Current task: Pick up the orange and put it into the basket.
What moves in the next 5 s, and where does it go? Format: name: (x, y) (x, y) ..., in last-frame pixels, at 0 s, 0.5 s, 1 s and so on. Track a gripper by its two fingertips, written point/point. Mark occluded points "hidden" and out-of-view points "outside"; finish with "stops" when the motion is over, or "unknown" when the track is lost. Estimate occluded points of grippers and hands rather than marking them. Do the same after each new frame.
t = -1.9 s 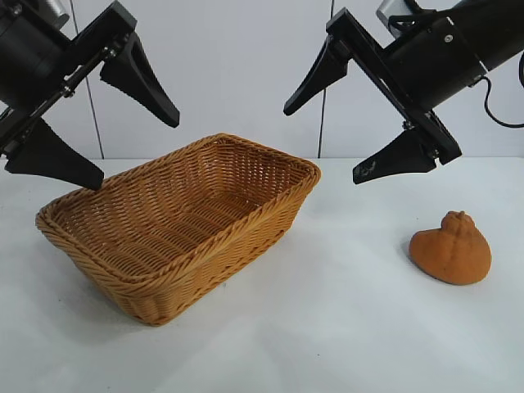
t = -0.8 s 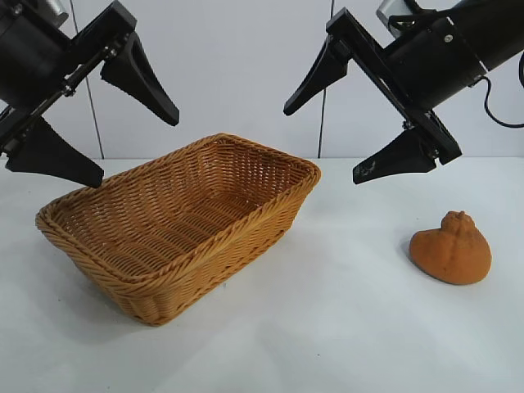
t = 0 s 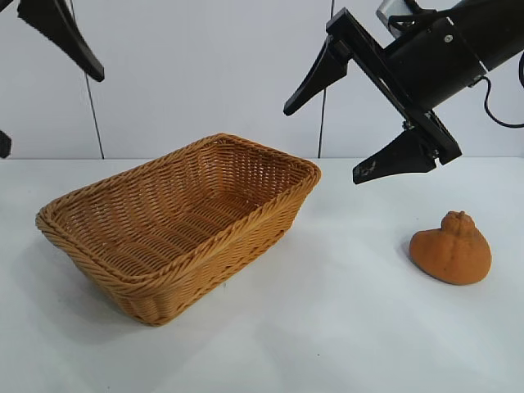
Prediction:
brown wicker basket: (178, 227) (178, 227) (178, 227) (178, 227) (178, 227) (184, 228) (202, 218) (219, 214) (234, 230) (244, 241) (245, 241)
robot's left gripper: (24, 138)/(86, 93) outside/(51, 155) (13, 243)/(81, 206) (50, 302)/(109, 264) (61, 295)/(116, 256) (82, 280)/(96, 271) (92, 257)/(99, 253) (115, 216)/(122, 213) (120, 214)/(127, 212) (133, 245)/(142, 243) (110, 235)/(158, 221)

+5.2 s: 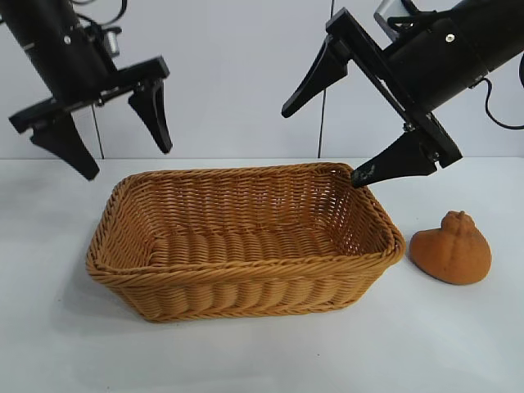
orange with knobbed top: (451, 250) (451, 250) (451, 250) (451, 250) (451, 250) (451, 250) (451, 250) (451, 250) (451, 250) (459, 223) (476, 163)
robot's left gripper: (112, 191)/(160, 176) (34, 97)/(85, 99) outside/(17, 85) outside outside stops
robot's right gripper: (300, 140)/(343, 182) (299, 141)/(342, 184) (298, 141)/(342, 185) (299, 142)/(342, 185) (299, 142)/(342, 185) (301, 139)/(345, 181) (394, 113)/(451, 127) (480, 131)/outside (439, 238)/(494, 258) (442, 265)/(481, 278) (467, 220)/(473, 222)

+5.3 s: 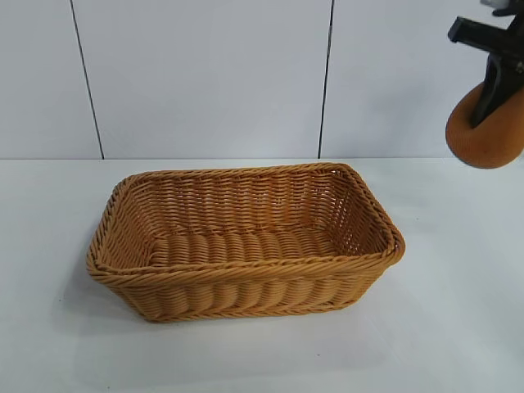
orange with knobbed top: (487, 124) (431, 118) (326, 173) (244, 224) (247, 246) stops
robot's right gripper: (482, 156)/(489, 159) (441, 101)/(448, 104) (272, 106)/(278, 108) (240, 240)/(246, 241) (221, 220)/(272, 225) (297, 131)/(350, 126) (433, 110)/(489, 110) (487, 133)/outside outside outside outside

